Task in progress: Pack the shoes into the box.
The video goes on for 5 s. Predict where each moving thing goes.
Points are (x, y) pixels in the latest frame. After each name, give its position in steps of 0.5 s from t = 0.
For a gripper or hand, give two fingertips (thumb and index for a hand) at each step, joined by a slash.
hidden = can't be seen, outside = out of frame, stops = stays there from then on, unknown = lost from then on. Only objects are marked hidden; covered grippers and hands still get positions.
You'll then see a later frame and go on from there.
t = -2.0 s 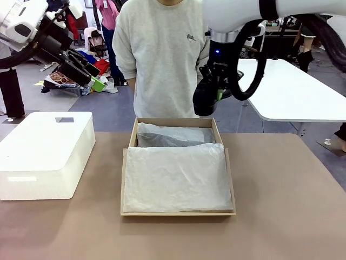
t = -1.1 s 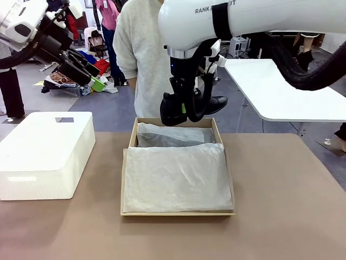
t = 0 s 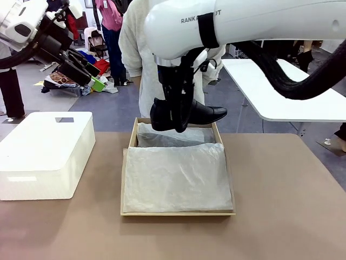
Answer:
black leather shoe: (187, 114) (179, 116) (177, 121) (177, 126) (177, 128) (175, 133) (173, 137) (173, 145) (174, 152) stops
robot's right gripper: (175, 119)/(174, 118) (163, 122)/(163, 121) (160, 128)/(160, 128) (161, 132)/(161, 131) (160, 134)/(160, 134) (158, 139)/(158, 138) (153, 145)/(153, 145) (155, 145)/(156, 140) (159, 135)/(160, 121) (162, 131)/(163, 116) (168, 124)/(167, 108)

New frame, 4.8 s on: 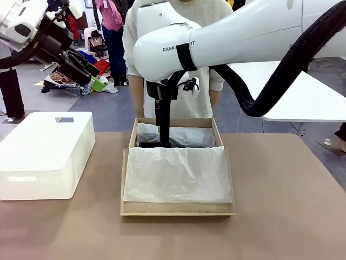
black leather shoe: (174, 152) (174, 152) (174, 151) (174, 150) (174, 144) (174, 148) (174, 148) (174, 148) hidden hidden hidden
white tissue paper: (177, 173) (177, 173) (177, 173) (177, 173) (177, 173) (177, 173) (177, 173) (176, 172) (176, 131) (176, 129) (176, 134)
hand on the left: outside (141, 123)/(136, 130) (149, 129)/(147, 135) (157, 135)/(158, 140) (170, 138)/(165, 143) (163, 148)/(158, 153) (167, 162)/(157, 182) (167, 183)/(162, 193) (173, 111)/(174, 116) (169, 111)/(170, 118) (167, 120)/(165, 127)
hand on the right: outside outside outside outside outside outside outside outside (209, 84)/(215, 89) (195, 104)/(197, 112) (188, 109)/(193, 122)
robot's right gripper: (162, 131)/(163, 116) (188, 111)/(177, 97) (228, 111)/(203, 103) (235, 118)/(209, 113) (236, 115)/(209, 110) (241, 109)/(215, 107) (259, 104)/(244, 107) (265, 107)/(263, 117) (266, 110)/(267, 122) (264, 108)/(265, 120) (257, 102)/(265, 118)

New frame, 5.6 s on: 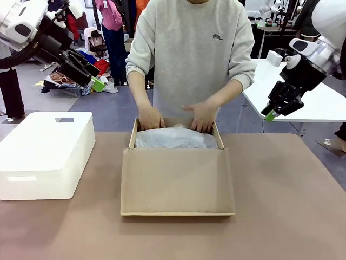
hand on the left: (164, 127)/(160, 132) (156, 120)/(152, 125) (148, 113)/(144, 117) outside outside outside outside outside outside outside outside
hand on the right: (182, 107)/(192, 129) (202, 116)/(208, 130) (221, 125)/(223, 131) outside outside outside outside outside outside outside outside
robot's right gripper: (263, 115)/(266, 121) (262, 125)/(262, 125) (259, 134)/(259, 134) (259, 136)/(259, 136) (259, 139)/(259, 139) (251, 150)/(252, 150) (247, 161)/(247, 161) (238, 170)/(238, 170) (234, 179)/(234, 179) (231, 181)/(231, 182) (225, 183)/(225, 183)

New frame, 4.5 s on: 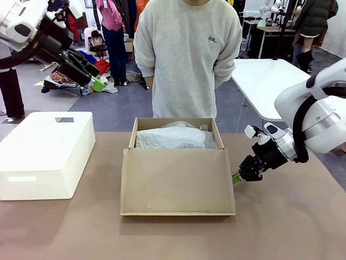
cardboard shoebox with hinged lid: (177, 167) (177, 164) (177, 161) (176, 157) (176, 145) (176, 132) (175, 144) stops
robot's left gripper: (103, 88)/(99, 74) (103, 88)/(99, 74) (103, 88)/(99, 74) (103, 88)/(99, 74) (103, 88)/(99, 74) (103, 88)/(99, 74) (103, 88)/(99, 74) (103, 88)/(99, 74) (103, 88)/(99, 74) (113, 92)/(105, 82) (126, 96)/(120, 91)
robot's right gripper: (231, 181)/(231, 182) (225, 183)/(225, 183) (222, 183)/(222, 183) (223, 171)/(223, 171) (220, 146)/(220, 146) (218, 134)/(218, 134) (219, 127)/(219, 127) (219, 128)/(219, 128) (219, 128)/(219, 129) (224, 121)/(224, 123) (235, 107)/(232, 116)

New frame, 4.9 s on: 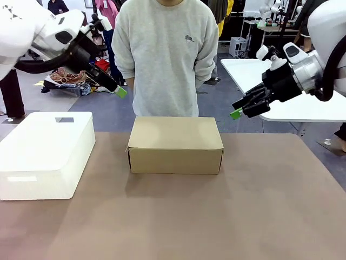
robot's left gripper: (125, 95)/(117, 88) (134, 102)/(131, 100) (146, 108)/(146, 108) (148, 108)/(148, 108) (150, 109)/(150, 109) (162, 112)/(162, 112) (171, 114)/(171, 114) (175, 118)/(174, 118) (175, 125)/(174, 125) (175, 126)/(175, 126) (173, 113)/(173, 113)
robot's right gripper: (232, 109)/(231, 116) (244, 99)/(239, 114) (254, 96)/(246, 111) (254, 96)/(246, 111) (256, 94)/(248, 109) (263, 88)/(253, 103) stops

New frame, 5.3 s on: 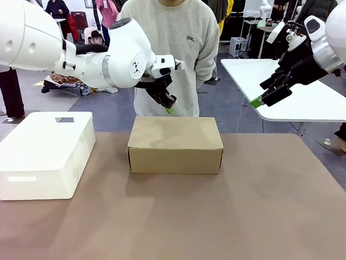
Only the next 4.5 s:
cardboard shoebox with hinged lid: (175, 145) (175, 145) (175, 145) (175, 145) (175, 145) (175, 145) (191, 137) (218, 124) (244, 111) (271, 98)
hand on the left: outside outside outside (136, 112)/(135, 119) (136, 106)/(133, 114) (136, 112)/(131, 125) (148, 111)/(143, 129) (173, 107)/(169, 124) (201, 108)/(197, 120) (229, 110)/(225, 117)
hand on the right: outside outside outside outside (222, 109)/(219, 115) (218, 116)/(221, 128) (225, 111)/(233, 125) outside outside outside
robot's left gripper: (172, 112)/(172, 112) (173, 113)/(172, 113) (170, 111)/(170, 111) (148, 104)/(143, 100) (131, 99)/(119, 89) (122, 91)/(106, 79) stops

